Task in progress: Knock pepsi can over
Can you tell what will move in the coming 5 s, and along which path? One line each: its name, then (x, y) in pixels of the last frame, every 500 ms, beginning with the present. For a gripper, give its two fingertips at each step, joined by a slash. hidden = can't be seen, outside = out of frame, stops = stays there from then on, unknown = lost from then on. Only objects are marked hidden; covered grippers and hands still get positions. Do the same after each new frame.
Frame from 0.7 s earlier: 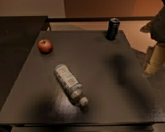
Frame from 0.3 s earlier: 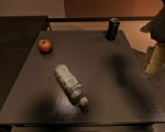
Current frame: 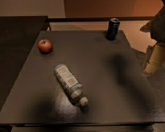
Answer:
robot gripper: (146, 74)/(141, 30) (135, 64)/(136, 25) (127, 55)/(134, 21) (122, 47)/(134, 18) (119, 42)/(134, 17) (116, 38)/(133, 18) (112, 37)/(132, 19) (109, 36)/(129, 20) (108, 34)/(127, 21) (107, 33)/(124, 21) (107, 31)/(120, 21)

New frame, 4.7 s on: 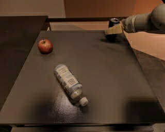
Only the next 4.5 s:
dark blue pepsi can: (113, 29) (112, 29) (112, 28) (111, 28) (109, 29) (108, 33) (105, 36) (104, 40) (104, 43) (102, 45)
robot gripper: (106, 32)/(122, 21) (107, 30)/(119, 21) (108, 28)/(115, 21) (108, 28)/(112, 22) (106, 29)/(110, 22) (106, 34)/(108, 26) (103, 38)/(104, 29) (102, 41)/(102, 32) (101, 45)/(101, 35) (100, 47)/(100, 38)

